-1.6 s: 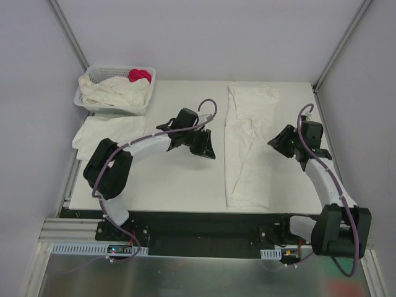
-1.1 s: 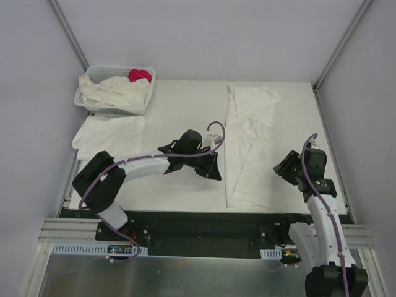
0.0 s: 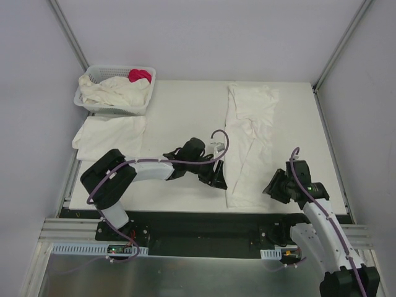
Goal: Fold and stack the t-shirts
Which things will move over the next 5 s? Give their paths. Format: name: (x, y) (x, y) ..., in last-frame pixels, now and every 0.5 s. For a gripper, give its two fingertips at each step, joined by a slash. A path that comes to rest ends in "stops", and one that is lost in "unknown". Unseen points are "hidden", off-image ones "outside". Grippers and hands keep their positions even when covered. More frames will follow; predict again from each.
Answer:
robot's left gripper: (220, 184)/(227, 187) (226, 185)/(232, 189) (227, 187)/(233, 190) (222, 191)/(229, 193) (216, 195)/(225, 198) (230, 191)/(238, 193) (226, 196)/(233, 198) (229, 195)/(236, 196) (234, 195)/(237, 195) stops
robot's right gripper: (265, 192)/(271, 196) (270, 194)/(276, 198) (268, 195)/(274, 199) (266, 193)/(272, 197) (264, 192)/(270, 196) (263, 190)/(269, 194) (262, 190)/(267, 193) (261, 189)/(267, 192) (263, 191)/(264, 191) stops

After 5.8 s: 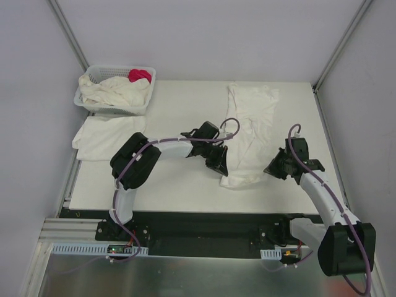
white t-shirt with black print: (249, 135) (249, 131) (249, 127) (249, 124) (249, 122) stops
robot's left gripper: (228, 174)/(228, 175) (234, 152)/(235, 152) (234, 149)/(235, 149) (231, 135)/(231, 135) (232, 134)/(232, 134) (233, 127)/(234, 127) (233, 123)/(234, 123) (234, 123)/(234, 123) (233, 121)/(234, 121) (225, 130)/(228, 128) (220, 121)/(223, 120)
robot's right gripper: (266, 170)/(266, 170) (267, 163)/(267, 163) (270, 142)/(270, 142) (269, 135)/(269, 135) (270, 131)/(270, 131) (272, 128)/(272, 128) (271, 125)/(271, 125) (271, 126)/(271, 126) (272, 124)/(272, 124) (276, 119)/(278, 121) (257, 125)/(259, 127)

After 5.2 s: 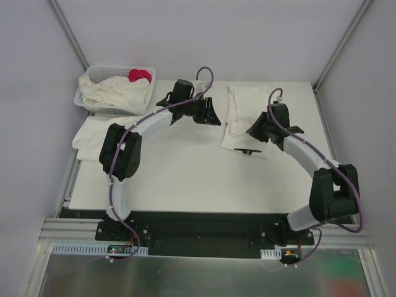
robot's left gripper: (217, 123)/(221, 123) (215, 125)/(219, 125) (216, 122)/(220, 123) (216, 124)/(220, 124) (217, 125)/(220, 125) (218, 126)/(221, 127) (218, 126)/(221, 127) (217, 128)/(223, 129) (216, 134)/(222, 135) (219, 135)/(225, 136) (219, 139)/(226, 139)
robot's right gripper: (248, 132)/(250, 134) (239, 131)/(241, 132) (241, 124)/(243, 125) (257, 105)/(259, 106) (255, 117)/(257, 118) (249, 129)/(251, 131) (258, 118)/(260, 120) (263, 116)/(266, 119) (271, 121)/(279, 128) (268, 141)/(277, 148) (268, 145)/(277, 152)

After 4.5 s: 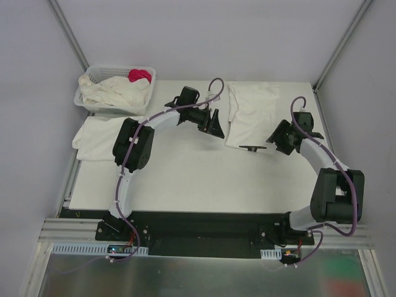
white t-shirt with black print: (252, 117) (252, 117) (252, 117) (253, 117) (253, 117) (253, 117) (251, 120) (247, 124) (242, 130) (237, 141) (238, 133)
robot's left gripper: (219, 135)/(225, 136) (219, 139)/(226, 139) (226, 137)/(232, 137) (227, 138)/(233, 137) (232, 138)/(238, 138) (235, 142)/(238, 142) (234, 147)/(235, 147) (230, 151)/(230, 151) (221, 160)/(222, 160) (213, 169)/(214, 169) (222, 150)/(223, 150)
robot's right gripper: (268, 141)/(277, 148) (268, 145)/(277, 152) (267, 146)/(276, 154) (267, 145)/(275, 152) (269, 145)/(272, 148) (270, 146)/(270, 146) (269, 148)/(269, 148) (263, 152)/(263, 152) (258, 160)/(258, 160) (257, 174)/(257, 174) (258, 159)/(258, 159)

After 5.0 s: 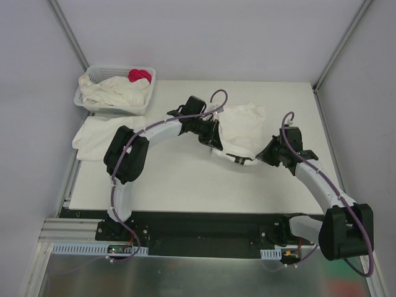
white t-shirt with black print: (238, 132) (238, 124) (238, 116) (238, 111) (238, 111) (237, 111) (237, 111) (239, 109) (242, 107) stops
robot's left gripper: (222, 149)/(223, 149) (219, 134)/(220, 134) (220, 118)/(221, 118) (221, 107)/(222, 107) (221, 104)/(222, 104) (218, 98)/(219, 98) (220, 99)/(221, 99) (216, 101)/(220, 100) (214, 112)/(217, 111) (212, 111)/(215, 110) (210, 112)/(214, 111)
robot's right gripper: (258, 157)/(258, 157) (260, 137)/(260, 137) (260, 122)/(260, 122) (263, 108)/(263, 108) (263, 104)/(263, 104) (259, 98)/(259, 98) (259, 98)/(259, 98) (267, 97)/(267, 97) (265, 95)/(270, 100) (270, 90)/(274, 94) (252, 108)/(252, 109)

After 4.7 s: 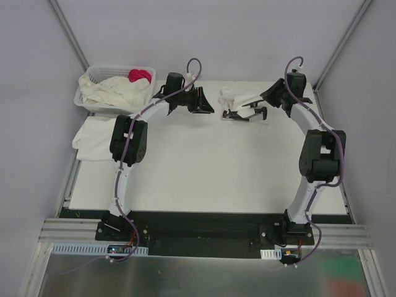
white t-shirt with black print: (244, 105) (243, 106) (243, 106) (239, 133) (238, 144) (238, 154) stops
robot's left gripper: (211, 111)/(214, 110) (210, 112)/(214, 111) (206, 106)/(210, 106) (200, 97)/(204, 97) (200, 100)/(204, 99) (202, 116)/(206, 116) (215, 152)/(220, 154) (210, 156)/(215, 159) (214, 155)/(219, 157) (221, 140)/(225, 142) (214, 157)/(219, 159)
robot's right gripper: (262, 95)/(263, 97) (252, 108)/(253, 109) (247, 114)/(248, 115) (240, 144)/(241, 145) (243, 154)/(245, 156) (240, 147)/(247, 151) (242, 143)/(249, 147) (241, 134)/(247, 138) (251, 117)/(257, 122) (265, 134)/(271, 139) (268, 145)/(274, 150)

